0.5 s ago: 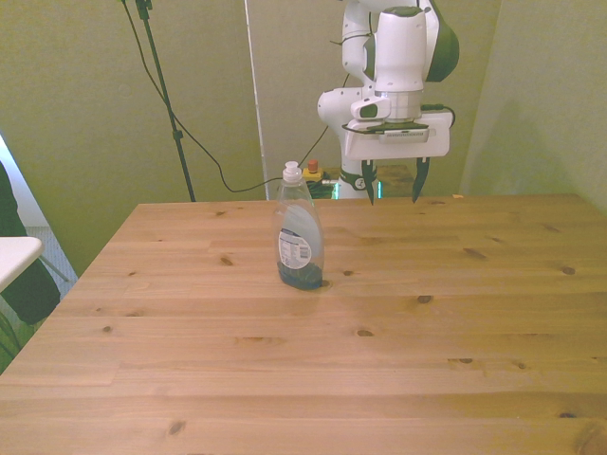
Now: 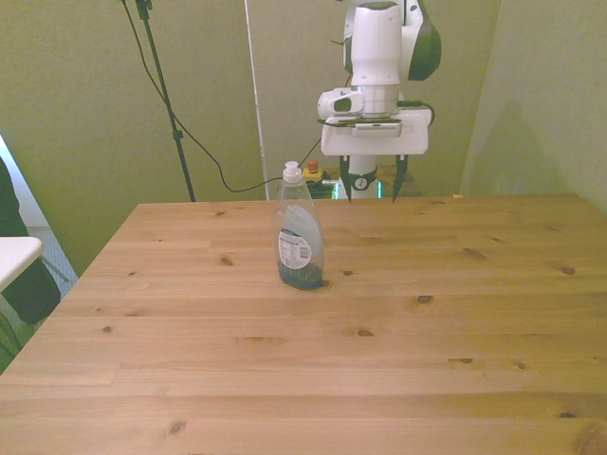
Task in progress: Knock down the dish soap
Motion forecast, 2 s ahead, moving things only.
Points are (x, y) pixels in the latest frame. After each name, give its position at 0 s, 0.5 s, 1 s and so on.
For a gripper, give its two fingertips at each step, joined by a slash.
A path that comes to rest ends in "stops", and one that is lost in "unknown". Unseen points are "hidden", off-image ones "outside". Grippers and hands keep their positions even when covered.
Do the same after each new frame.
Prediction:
clear dish soap bottle: (299, 233) (299, 233) (299, 235) (273, 275) (249, 325)
robot gripper: (350, 202)/(394, 202) (317, 209)/(344, 210) (304, 220)/(317, 221) (283, 244)/(287, 245) (267, 272)/(271, 273)

